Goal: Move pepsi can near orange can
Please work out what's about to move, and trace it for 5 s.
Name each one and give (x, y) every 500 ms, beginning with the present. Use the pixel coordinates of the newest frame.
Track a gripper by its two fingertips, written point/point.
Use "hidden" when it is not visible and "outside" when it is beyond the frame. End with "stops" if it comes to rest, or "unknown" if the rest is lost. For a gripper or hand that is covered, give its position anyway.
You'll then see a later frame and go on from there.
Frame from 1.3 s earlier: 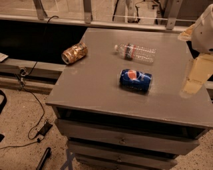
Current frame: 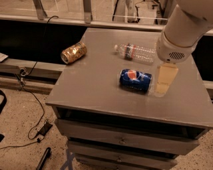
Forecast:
blue Pepsi can: (135, 80) (135, 80) (135, 80) (135, 80) (135, 79) (135, 78) (134, 78) (126, 66) (115, 55) (108, 55) (101, 55)
robot gripper: (159, 95)/(156, 45) (151, 98)/(151, 55) (145, 102)/(147, 62) (142, 99)/(146, 68) (143, 92)/(147, 73) (143, 91)/(146, 72) (143, 91)/(146, 72) (134, 79)/(139, 62) (122, 68)/(128, 51) (113, 68)/(120, 51) (104, 67)/(111, 51)

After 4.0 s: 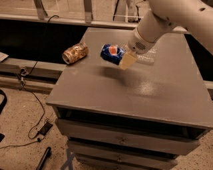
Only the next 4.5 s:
blue Pepsi can: (115, 55) (108, 55) (101, 55) (95, 56) (93, 59) (91, 61) stops
robot gripper: (122, 68)/(128, 51) (113, 68)/(120, 51) (104, 67)/(111, 51) (97, 68)/(104, 52) (94, 70)/(102, 55) (92, 72)/(101, 56) (89, 76)/(103, 49) (90, 77)/(105, 46) (99, 72)/(113, 41) (108, 68)/(121, 37)

